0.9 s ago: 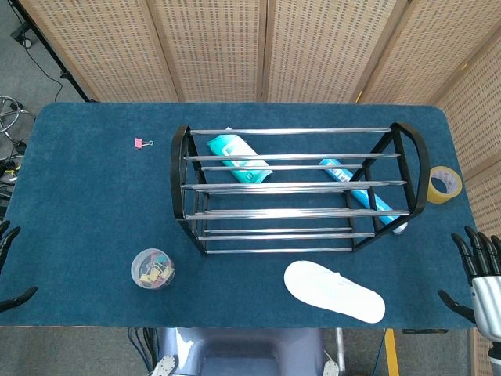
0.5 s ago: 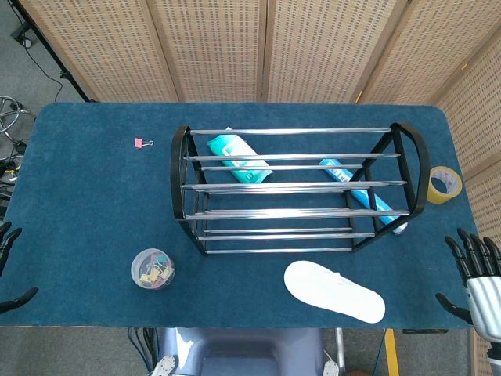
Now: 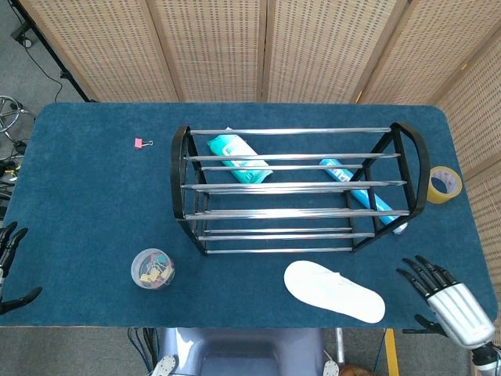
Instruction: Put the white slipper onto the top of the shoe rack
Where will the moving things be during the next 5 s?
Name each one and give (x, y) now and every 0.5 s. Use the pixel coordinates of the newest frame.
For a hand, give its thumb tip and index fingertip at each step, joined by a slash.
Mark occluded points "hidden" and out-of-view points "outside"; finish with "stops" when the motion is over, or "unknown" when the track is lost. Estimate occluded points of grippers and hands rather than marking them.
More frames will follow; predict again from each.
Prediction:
white slipper: (333, 291) (333, 291) (333, 291) (333, 291) (332, 292) (333, 295) (333, 296) (332, 284) (330, 268) (326, 259) (321, 250)
left robot hand: (41, 288)/(27, 229) (39, 286)/(22, 226) (37, 285)/(20, 226) (32, 281)/(11, 222) (31, 281)/(9, 222) (32, 282)/(10, 222) (32, 282)/(11, 223) (32, 282)/(10, 223) (31, 282)/(9, 222) (29, 281)/(6, 221) (27, 281)/(2, 221)
right robot hand: (415, 316)/(397, 269) (367, 310)/(347, 283) (349, 296)/(330, 273) (337, 292)/(315, 275) (329, 294)/(308, 284) (334, 297)/(316, 288) (340, 300)/(324, 291) (345, 293)/(332, 281) (344, 270)/(330, 253) (335, 255)/(322, 237) (329, 243)/(320, 226)

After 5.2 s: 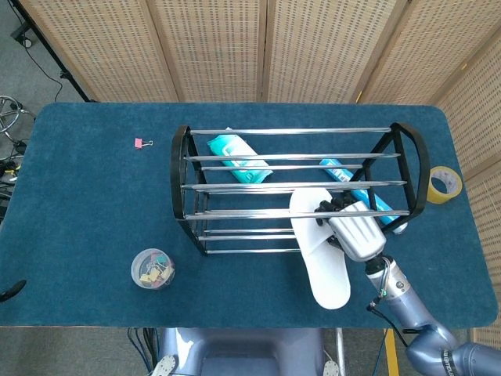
white slipper: (319, 246) (315, 223) (317, 210) (319, 205) stops
right robot hand: (327, 238)/(319, 222) (322, 216)/(317, 199) (324, 203)/(322, 187) (325, 199)/(322, 177) (323, 197)/(316, 164) (321, 204)/(315, 178) (321, 220)/(312, 194) (316, 243)/(309, 220) (323, 270)/(315, 255) (369, 295)/(360, 286) (432, 289)/(431, 256)

